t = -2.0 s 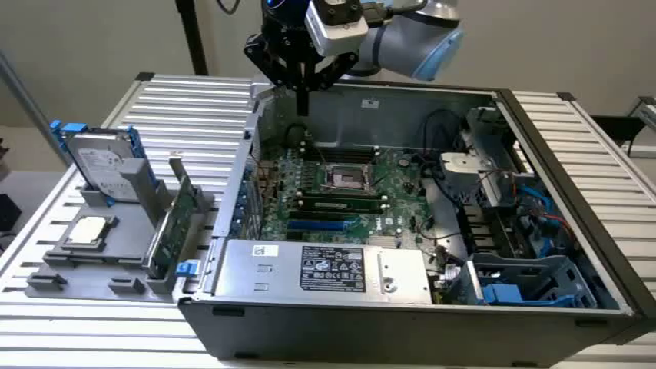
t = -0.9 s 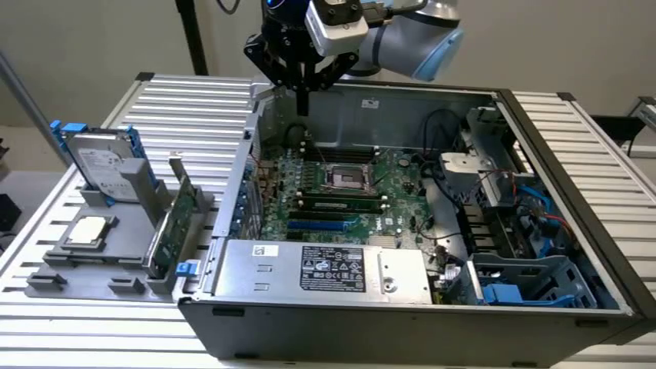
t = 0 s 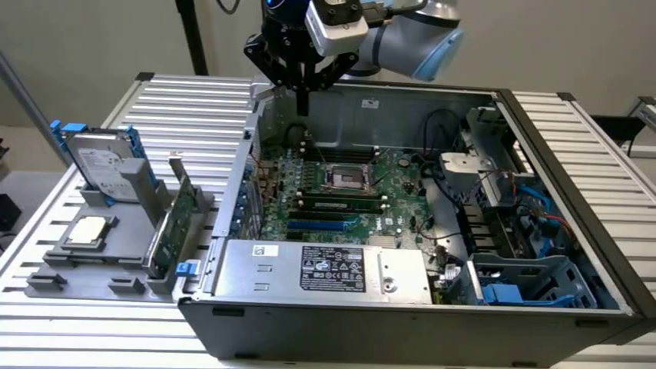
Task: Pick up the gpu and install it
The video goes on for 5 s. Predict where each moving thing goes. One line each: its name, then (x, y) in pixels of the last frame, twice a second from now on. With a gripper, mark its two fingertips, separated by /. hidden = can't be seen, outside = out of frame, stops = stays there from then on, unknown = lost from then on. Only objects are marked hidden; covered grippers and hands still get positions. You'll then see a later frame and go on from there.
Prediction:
gripper: (304, 113)/(303, 113) (297, 118)/(297, 118) (281, 122)/(280, 122) (262, 124)/(262, 124) (244, 126)/(243, 126) (225, 128)/(225, 128) (206, 131)/(206, 131) (188, 134)/(188, 134) (169, 137)/(169, 137) (150, 140)/(150, 140) (135, 143)/(134, 143)

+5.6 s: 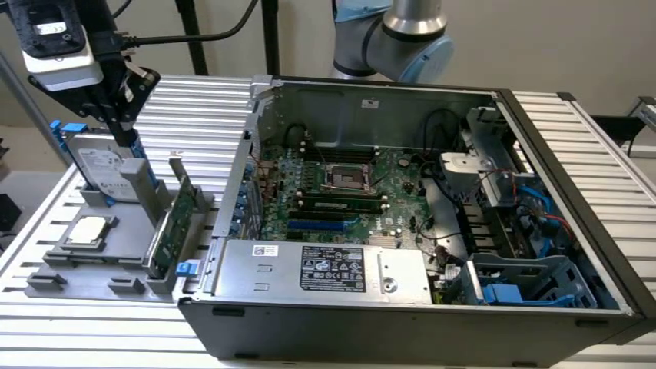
gripper: (130, 146)/(129, 146) (130, 146)/(129, 146) (130, 146)/(129, 146) (133, 146)/(126, 146) (140, 146)/(119, 145) (143, 151)/(117, 149) (145, 158)/(119, 156) (146, 165)/(121, 164) (148, 173)/(122, 171) (149, 180)/(124, 178) (151, 186)/(125, 185)

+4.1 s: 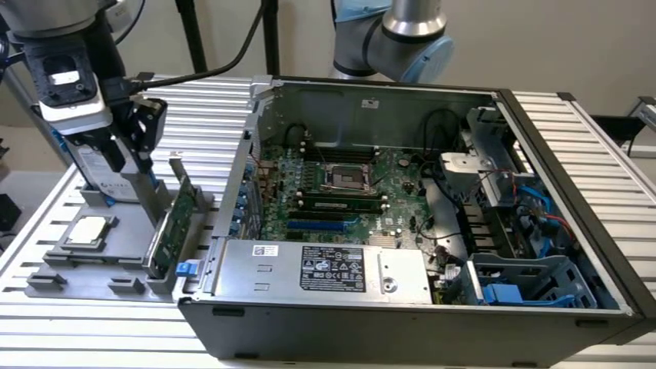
gripper: (148, 174)/(122, 173) (149, 181)/(124, 180) (151, 187)/(126, 186) (155, 193)/(130, 192) (162, 199)/(137, 197) (168, 204)/(144, 203) (171, 209)/(147, 208) (177, 213)/(144, 211) (180, 217)/(147, 215) (181, 219)/(149, 217) (182, 223)/(150, 221)

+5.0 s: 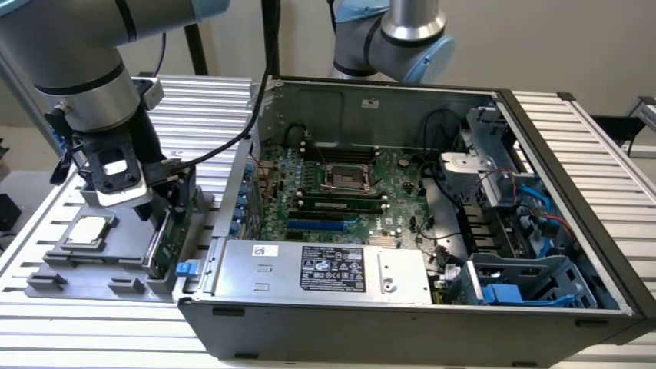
gripper: (182, 223)/(150, 221) (182, 224)/(151, 223) (181, 224)/(150, 223) (182, 225)/(151, 224) (182, 227)/(153, 225) (181, 227)/(156, 226) (178, 227)/(160, 226) stops

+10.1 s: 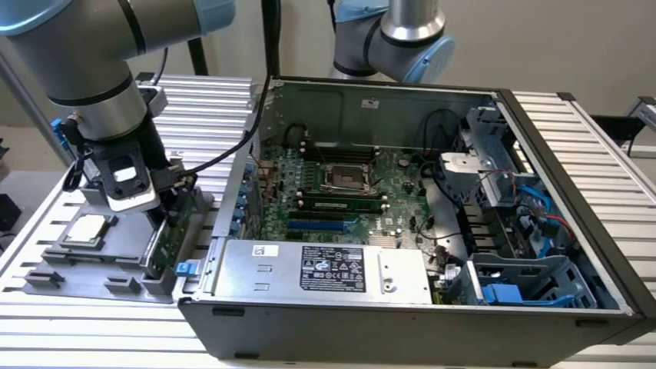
green graphics card: (169, 222) (169, 222) (168, 219) (166, 214) (161, 207) (156, 200) (151, 191) (146, 181) (147, 169) (156, 157) (168, 144)
gripper: (174, 226)/(163, 226) (174, 226)/(163, 226) (173, 223)/(161, 223) (170, 218)/(158, 217) (166, 210)/(154, 209) (161, 199)/(149, 198) (156, 187)/(143, 187) (151, 175)/(138, 174) (152, 161)/(138, 161) (164, 147)/(149, 147) (178, 132)/(163, 131)

